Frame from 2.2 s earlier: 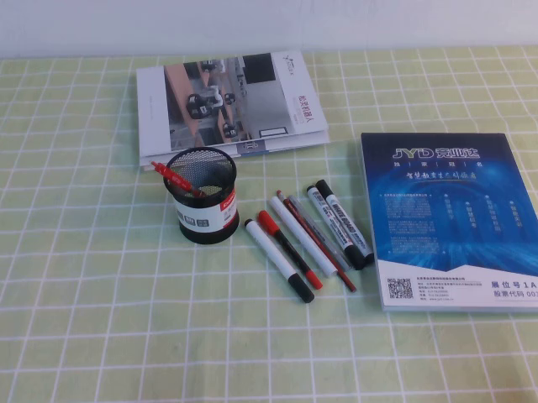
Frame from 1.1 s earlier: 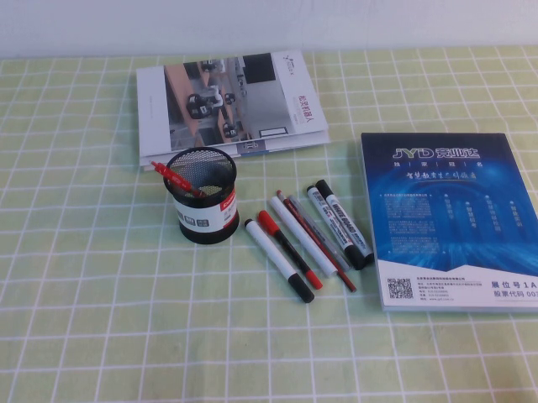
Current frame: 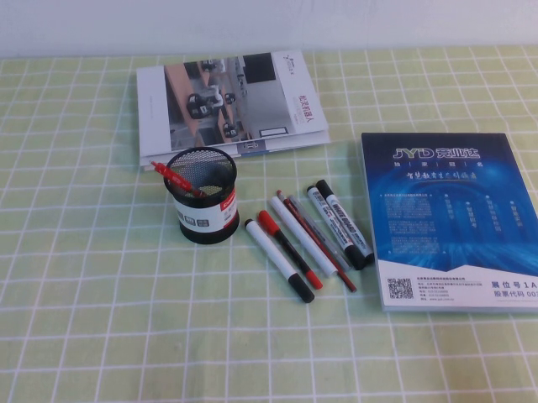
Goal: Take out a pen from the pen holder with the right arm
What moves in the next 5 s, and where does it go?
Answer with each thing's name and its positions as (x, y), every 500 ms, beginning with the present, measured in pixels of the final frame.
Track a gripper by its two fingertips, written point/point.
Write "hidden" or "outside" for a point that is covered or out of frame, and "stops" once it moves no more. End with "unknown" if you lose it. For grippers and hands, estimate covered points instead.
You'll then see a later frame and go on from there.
black robot gripper: outside outside (370, 270)/(367, 235) (288, 263)/(284, 225) (213, 247)/(211, 209) (178, 229)/(181, 193) (169, 216)/(175, 183) (167, 204)/(175, 173) (165, 194)/(175, 166) (165, 189)/(175, 167) (168, 181)/(173, 171)

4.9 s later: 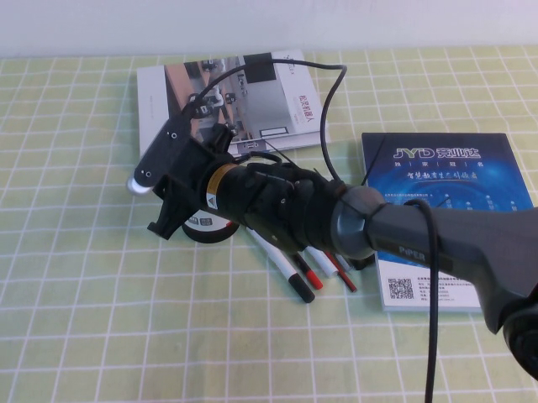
red gel pen: hidden hidden (199, 157) (229, 132) (287, 156) (334, 214) (313, 235) (305, 235) (299, 241) (292, 246) (292, 246)
black robot gripper: (168, 181)/(173, 171) (169, 178)/(174, 169) (174, 155)/(180, 148) (209, 111)/(216, 105) (266, 124)/(274, 120) (310, 175)/(319, 172) (293, 204)/(302, 200) (286, 203)/(298, 199) (276, 204)/(300, 196) (279, 201)/(309, 191) (326, 202)/(348, 185)

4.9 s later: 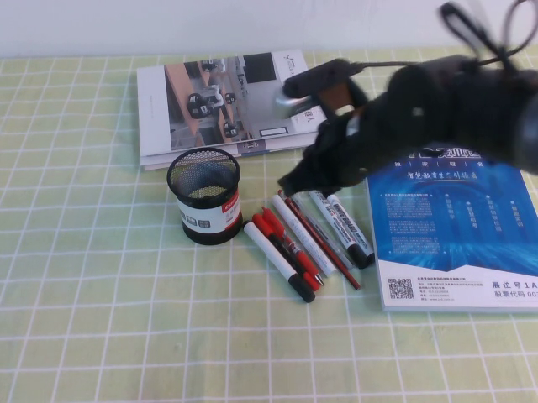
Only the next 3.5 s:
black robot gripper: (304, 190)/(333, 176) (414, 250)/(407, 218) (483, 315)/(468, 281) (533, 294)/(519, 254) outside outside outside outside

